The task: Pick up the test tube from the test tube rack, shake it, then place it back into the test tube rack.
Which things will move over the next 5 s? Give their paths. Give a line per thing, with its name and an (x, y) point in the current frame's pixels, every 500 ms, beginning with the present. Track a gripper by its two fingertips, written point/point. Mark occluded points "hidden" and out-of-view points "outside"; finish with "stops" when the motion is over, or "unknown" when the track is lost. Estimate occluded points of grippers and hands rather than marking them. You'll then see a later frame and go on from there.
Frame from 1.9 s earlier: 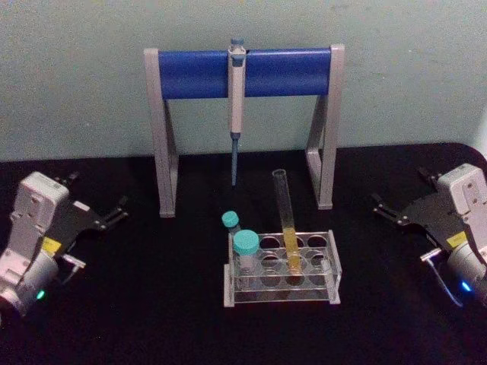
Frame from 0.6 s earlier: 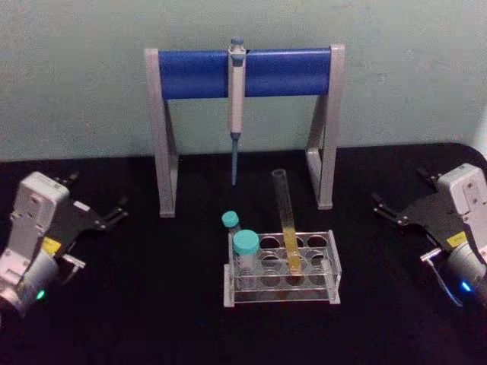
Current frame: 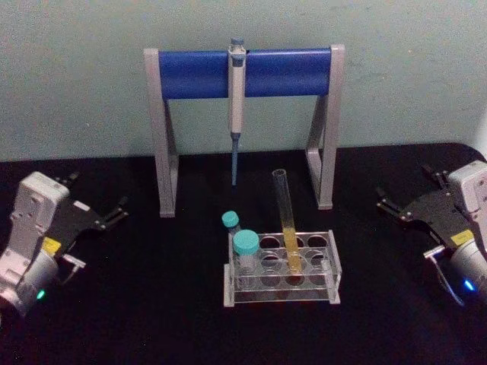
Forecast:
robot's right gripper: (381, 190)/(426, 167) (361, 182)/(404, 157) (313, 193)/(351, 161) (283, 205)/(316, 171) (274, 211)/(306, 181) (271, 213)/(303, 186) (269, 216)/(301, 189) (269, 217)/(301, 189) (270, 215)/(299, 190) (278, 209)/(292, 196) (282, 206)/(290, 199)

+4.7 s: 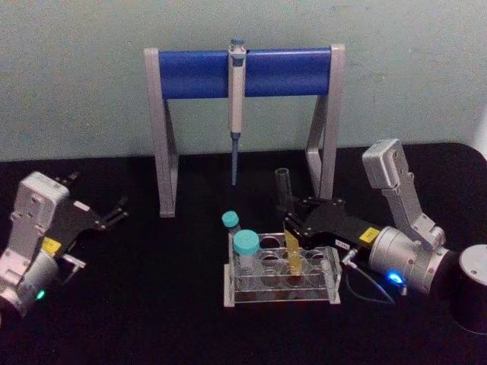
glass test tube with yellow liquid: (290, 225) (291, 220) (292, 215) (301, 187) (313, 166) (308, 172) (302, 199) (344, 188) (320, 184) (300, 182) (328, 202)
robot's right gripper: (281, 206)/(290, 199) (282, 206)/(290, 199) (283, 203)/(291, 196) (298, 170)/(306, 163) (310, 152)/(319, 145) (302, 158)/(311, 150) (298, 186)/(305, 177) (342, 172)/(350, 164) (326, 150)/(335, 143) (295, 167)/(302, 159) (326, 186)/(333, 177)

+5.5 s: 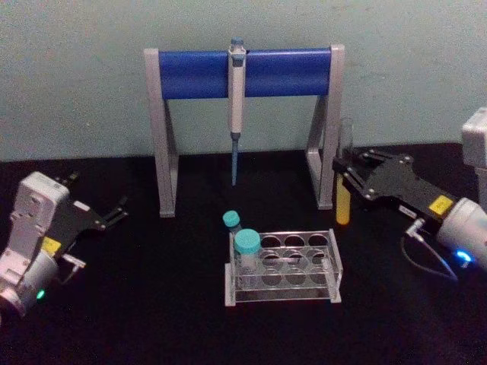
glass test tube with yellow liquid: (345, 172) (306, 171) (313, 191) (337, 181) (320, 172) (310, 181) (323, 180) (310, 179) (302, 186) (297, 194) (295, 203)
robot's right gripper: (339, 158)/(348, 150) (300, 158)/(308, 150) (302, 176)/(309, 167) (338, 168)/(345, 159) (315, 155)/(323, 148) (306, 166)/(313, 157) (318, 166)/(326, 157) (306, 166)/(314, 158) (298, 173)/(305, 165) (292, 180)/(300, 172) (292, 189)/(299, 181)

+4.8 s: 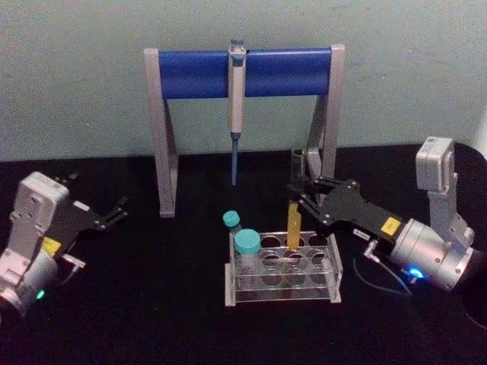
glass test tube with yellow liquid: (295, 200) (295, 207) (294, 214) (293, 220) (292, 223) stops
robot's right gripper: (292, 185)/(299, 177) (291, 193)/(298, 185) (289, 201)/(296, 193) (287, 206)/(293, 198) (285, 209)/(292, 201) (285, 210)/(291, 203) (285, 210)/(291, 203) (279, 215)/(294, 196) (274, 222)/(301, 190) (274, 222)/(301, 190) (309, 170)/(346, 145)

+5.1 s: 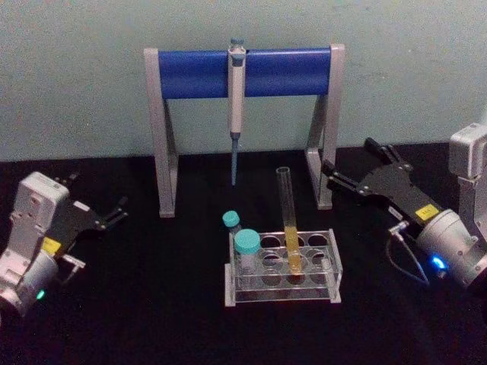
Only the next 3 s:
robot's right gripper: (327, 162)/(369, 141) (345, 192)/(387, 174) stops

